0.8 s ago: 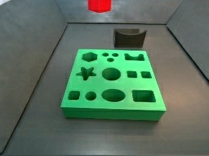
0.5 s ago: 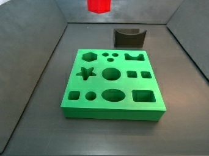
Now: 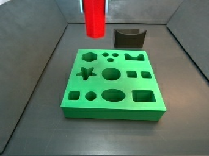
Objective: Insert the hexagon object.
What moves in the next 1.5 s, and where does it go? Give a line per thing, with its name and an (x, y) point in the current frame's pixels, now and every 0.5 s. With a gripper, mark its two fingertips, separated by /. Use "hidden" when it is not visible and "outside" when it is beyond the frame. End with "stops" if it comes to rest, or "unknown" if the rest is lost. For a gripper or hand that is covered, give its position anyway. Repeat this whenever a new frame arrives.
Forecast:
red hexagonal peg: (95, 16) (93, 32) (90, 40) (88, 46)
robot gripper: (82, 13)/(106, 13) (82, 33)/(102, 33) (80, 41)/(99, 42) (79, 48)/(96, 49)

